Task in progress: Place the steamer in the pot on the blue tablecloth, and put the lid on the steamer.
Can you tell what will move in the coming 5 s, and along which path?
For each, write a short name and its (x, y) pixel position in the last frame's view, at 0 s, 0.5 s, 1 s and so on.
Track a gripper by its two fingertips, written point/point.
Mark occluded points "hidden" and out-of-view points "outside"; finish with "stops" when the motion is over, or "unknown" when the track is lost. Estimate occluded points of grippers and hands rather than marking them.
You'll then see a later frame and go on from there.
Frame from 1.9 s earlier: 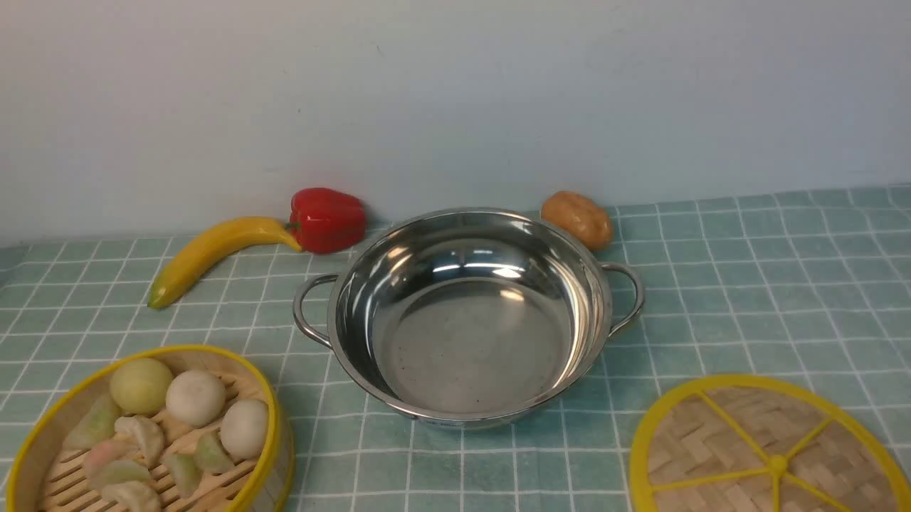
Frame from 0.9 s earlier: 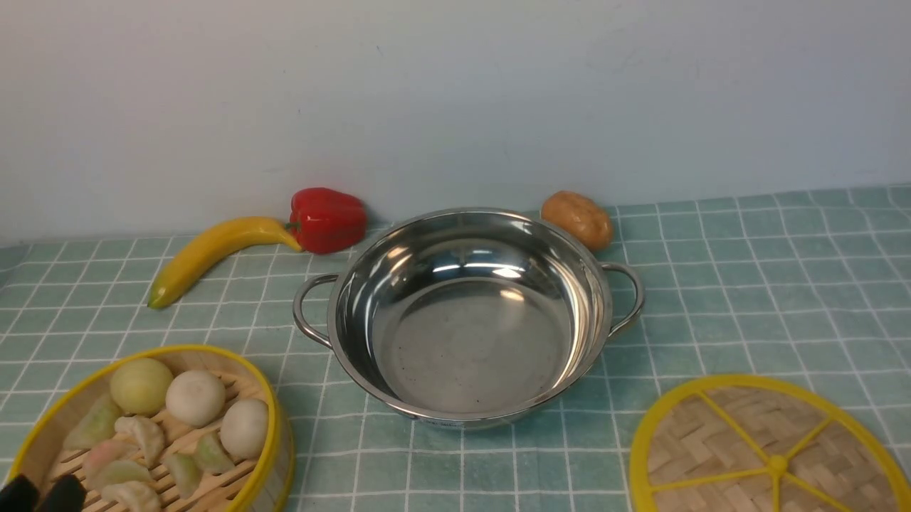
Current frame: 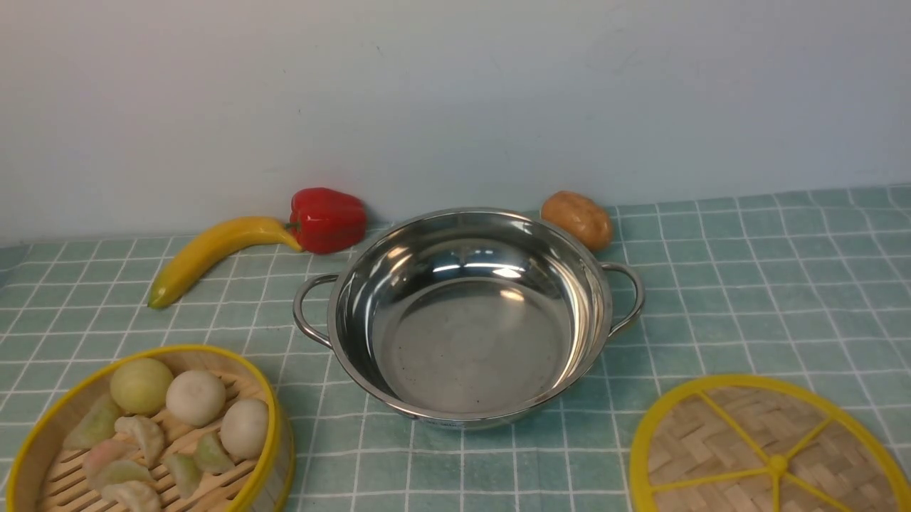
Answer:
yellow-rimmed bamboo steamer with dumplings: (149, 442) (149, 442) (149, 442) (149, 442) (149, 442) (149, 442) (147, 439) (111, 354) (304, 276) (432, 253) (458, 298)
robot's left gripper: outside outside outside (152, 509)/outside outside outside outside (170, 421)/(173, 425) (345, 277)/(347, 282) (457, 337)/(457, 343) (488, 371)/(489, 376)

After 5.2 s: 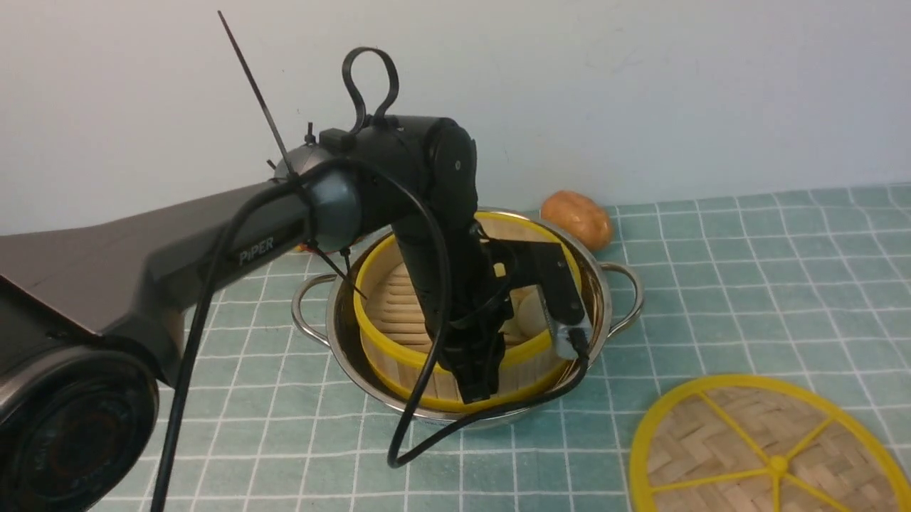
robot's left gripper: (489, 382)/(490, 387) (491, 381)/(493, 394) (474, 279)/(496, 330) (398, 32)/(399, 35) outside (52, 43)/(64, 48) (21, 484)/(48, 486) outside outside stops

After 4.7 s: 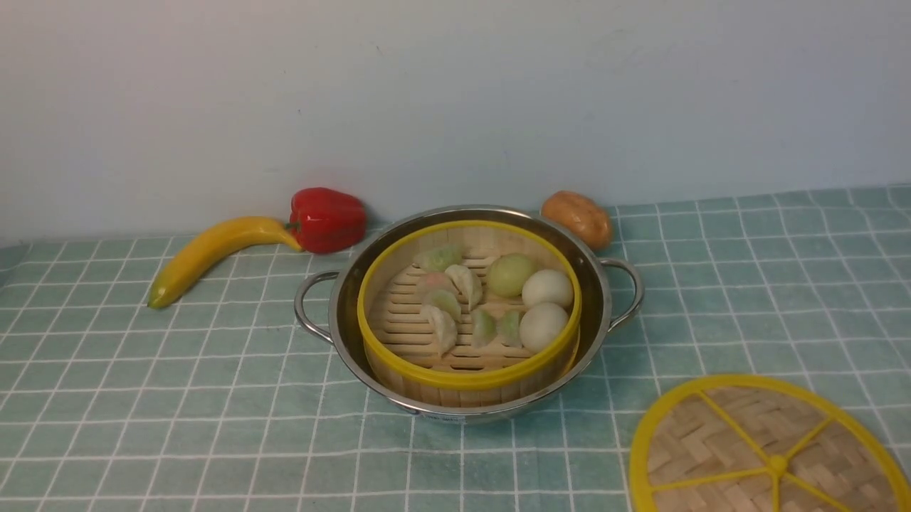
yellow-rimmed woven bamboo lid: (773, 468) (773, 468) (773, 468) (773, 468) (773, 468) (773, 468) (770, 388) (713, 300) (518, 247) (489, 232) (487, 259)
robot's right gripper: outside outside outside (888, 471)/outside (772, 436)/(796, 421) (768, 473)/(790, 458) (764, 457)/(780, 450) (743, 289)/(761, 280) (530, 195)/(543, 184) (515, 228)/(528, 217) (501, 235)/(513, 224)

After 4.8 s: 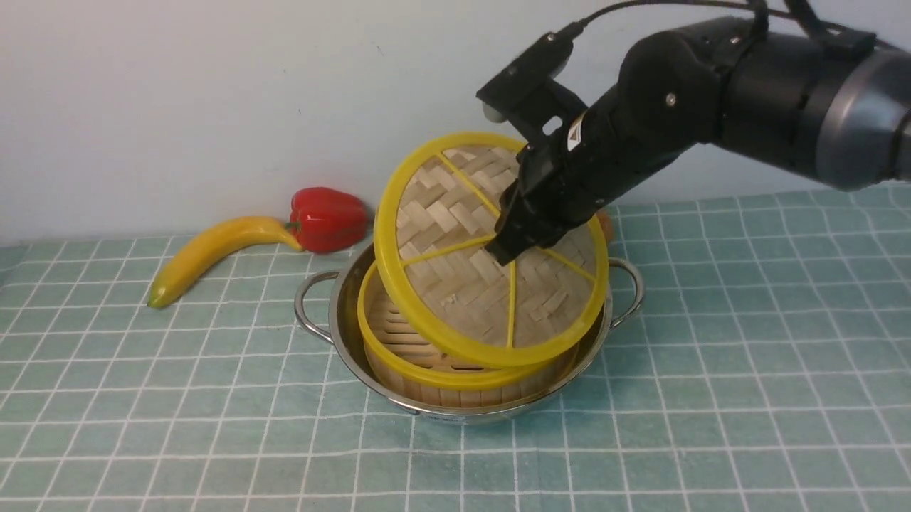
yellow-rimmed woven bamboo lid: (491, 250) (480, 271) (471, 288) stops
robot's right gripper: (507, 232)/(519, 221) (491, 238)/(502, 227) (464, 249)/(473, 237) (462, 260)/(472, 248) (459, 261)/(468, 249) (458, 231)/(492, 192) outside outside outside outside outside

